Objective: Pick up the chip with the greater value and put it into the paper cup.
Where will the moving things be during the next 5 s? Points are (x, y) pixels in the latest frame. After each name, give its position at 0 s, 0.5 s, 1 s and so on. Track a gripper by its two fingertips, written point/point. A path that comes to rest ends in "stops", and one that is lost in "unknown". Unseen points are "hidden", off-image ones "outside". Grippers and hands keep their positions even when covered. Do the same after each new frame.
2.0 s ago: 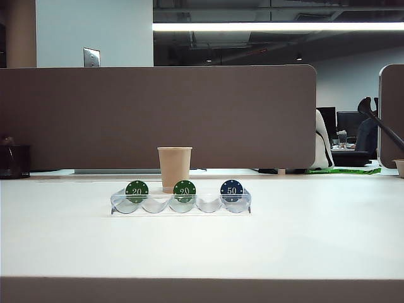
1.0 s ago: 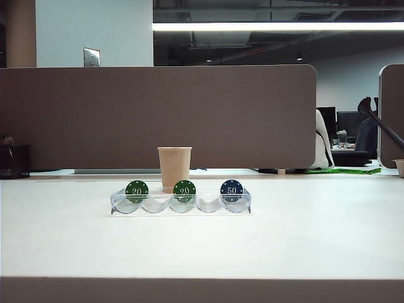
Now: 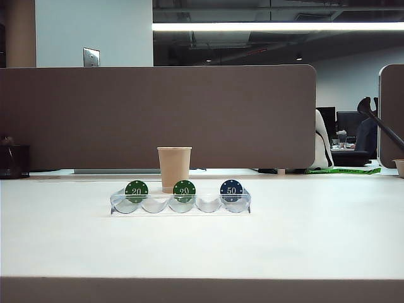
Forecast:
robot's left gripper: outside outside (36, 80)/(36, 80) (45, 68)/(45, 68) (65, 88)/(65, 88) (78, 92)/(78, 92) (86, 94)/(86, 94) (84, 110)/(84, 110) (83, 115)/(83, 115) stops
robot's right gripper: outside (392, 34)/(392, 34) (330, 45)/(331, 45) (288, 59)/(288, 59) (273, 105)/(273, 105) (264, 115)/(264, 115) (250, 108)/(251, 108) (246, 141)/(246, 141) (236, 141)/(240, 142) (234, 144)/(237, 146) (234, 153)/(237, 152)

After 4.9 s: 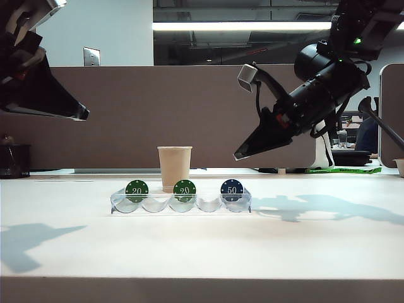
robot's right gripper: (234, 152)/(237, 152) (231, 165)/(234, 162) (230, 172)/(233, 168) (234, 175)/(238, 169) (234, 178)/(238, 172) (225, 182)/(229, 176) (223, 184)/(228, 178) (224, 184)/(228, 180) (225, 186)/(229, 182) stops

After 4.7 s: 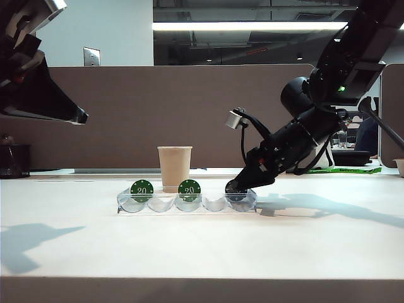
blue 50 poker chip: (236, 191) (236, 191) (237, 190) (236, 190) (233, 174) (213, 121) (190, 101) (179, 116) (179, 125) (179, 128) (175, 132)
green 20 poker chip: (142, 191) (142, 191) (144, 191) (149, 192) (156, 195) stops
green 20 poker chip: (189, 191) (189, 191) (190, 191) (193, 193) (197, 194) stops
robot's left gripper: (82, 119)/(82, 119) (82, 119)/(82, 119) (81, 120)/(81, 120) (80, 123)/(80, 123) (80, 123)/(80, 123) (81, 118)/(81, 118) (81, 105)/(81, 105) stops
robot's right gripper: (227, 187)/(229, 185) (227, 187)/(229, 185) (227, 182)/(229, 180) (228, 181)/(228, 181) (226, 176)/(226, 176) (212, 115)/(212, 115) (184, 81)/(185, 81) (174, 101)/(175, 101) (173, 112)/(174, 112) (172, 113)/(175, 113) (167, 118)/(169, 119)

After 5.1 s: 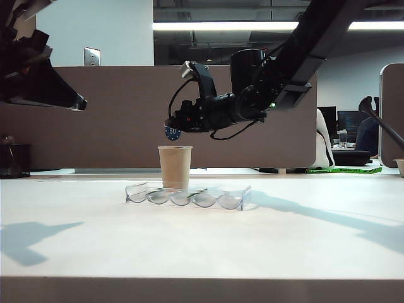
robot's left gripper: (81, 105)/(81, 105) (81, 105)/(81, 105) (81, 106)/(81, 106) (81, 106)/(81, 106) (68, 75)/(68, 75) (24, 12)/(24, 12) outside outside outside outside outside
robot's right gripper: (166, 118)/(169, 119) (169, 118)/(172, 118) (170, 122)/(173, 122) (172, 97)/(172, 97) (235, 66)/(235, 66) (335, 47)/(335, 47) outside outside outside outside outside

